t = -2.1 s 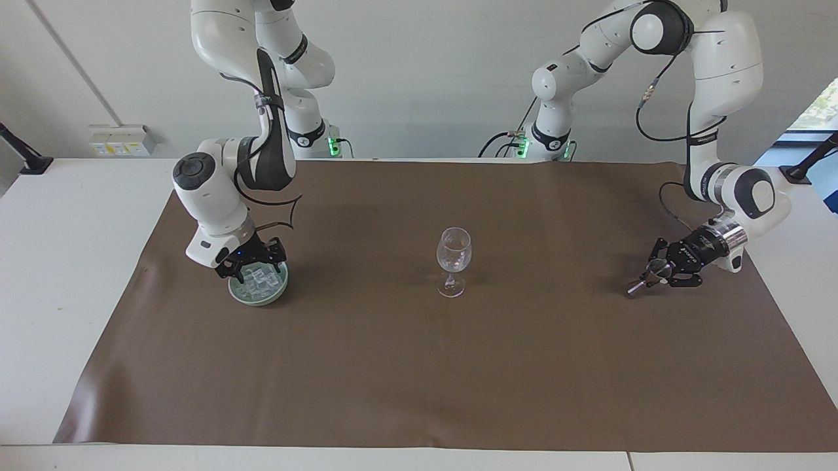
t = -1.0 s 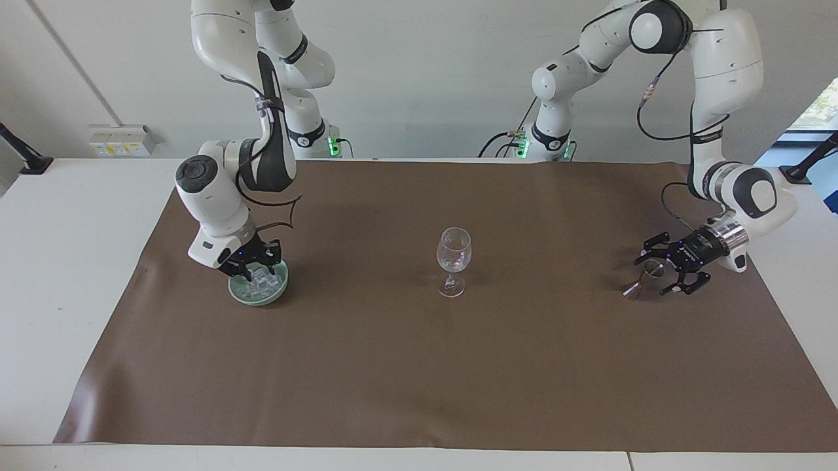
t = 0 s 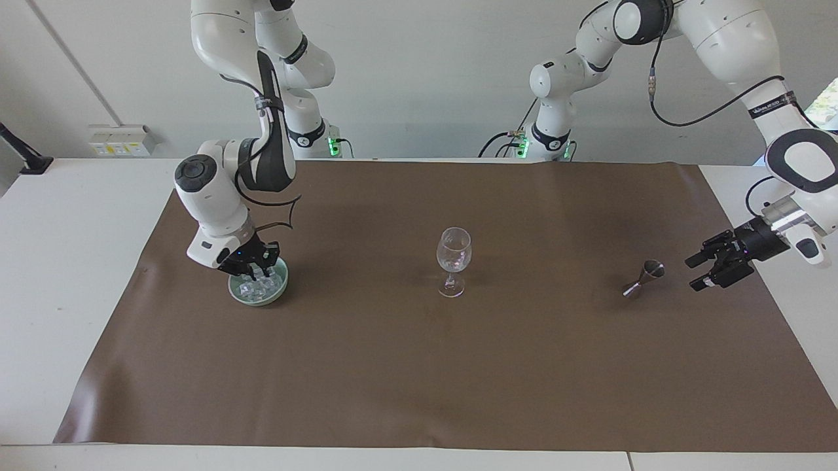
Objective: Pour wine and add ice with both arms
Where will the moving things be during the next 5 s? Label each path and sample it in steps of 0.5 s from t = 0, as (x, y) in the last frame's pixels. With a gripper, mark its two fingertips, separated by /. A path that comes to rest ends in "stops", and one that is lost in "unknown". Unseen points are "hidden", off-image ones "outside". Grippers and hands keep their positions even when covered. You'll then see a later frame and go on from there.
clear ice cube: (259, 275) (257, 276) (250, 270) (281, 254) (350, 237) (432, 218) (447, 229) (451, 231) (454, 234) stops
robot's left gripper: (697, 285)/(693, 265) (677, 259)/(698, 249) (654, 238)/(694, 235) (646, 152)/(692, 154) (664, 150)/(713, 152) (659, 147)/(709, 149) (660, 143)/(710, 145) (676, 63)/(729, 65) (666, 60)/(717, 62) stops
robot's right gripper: (255, 278)/(265, 275) (253, 280)/(263, 277) (245, 267)/(256, 265) (293, 256)/(304, 255) (385, 234)/(396, 234) (429, 223)/(441, 223) (443, 233)/(454, 234) (449, 239)/(460, 239) stops

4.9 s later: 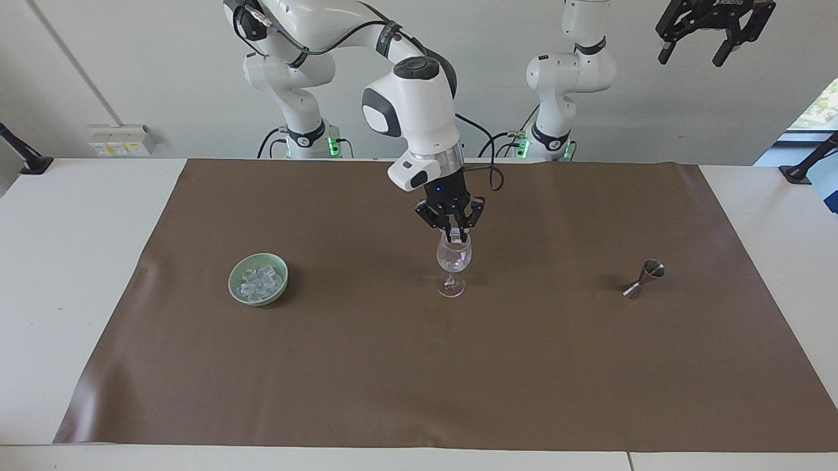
clear ice cube: (454, 235) (454, 256) stops
robot's left gripper: (666, 61)/(716, 62) (666, 61)/(716, 62) (666, 61)/(716, 62) (666, 61)/(716, 62) (666, 61)/(716, 62) (666, 61)/(716, 62) (666, 61)/(716, 62) (666, 61)/(716, 62) (666, 61)/(716, 62) (665, 61)/(716, 62) (660, 119)/(709, 122)
robot's right gripper: (451, 240)/(464, 240) (446, 240)/(468, 239) (429, 241)/(471, 240) (402, 246)/(446, 248) (351, 246)/(396, 251) (318, 229)/(364, 234) (273, 206)/(321, 210) (238, 189)/(287, 192) (207, 179)/(257, 182) (190, 168)/(238, 170) (177, 161)/(222, 165)

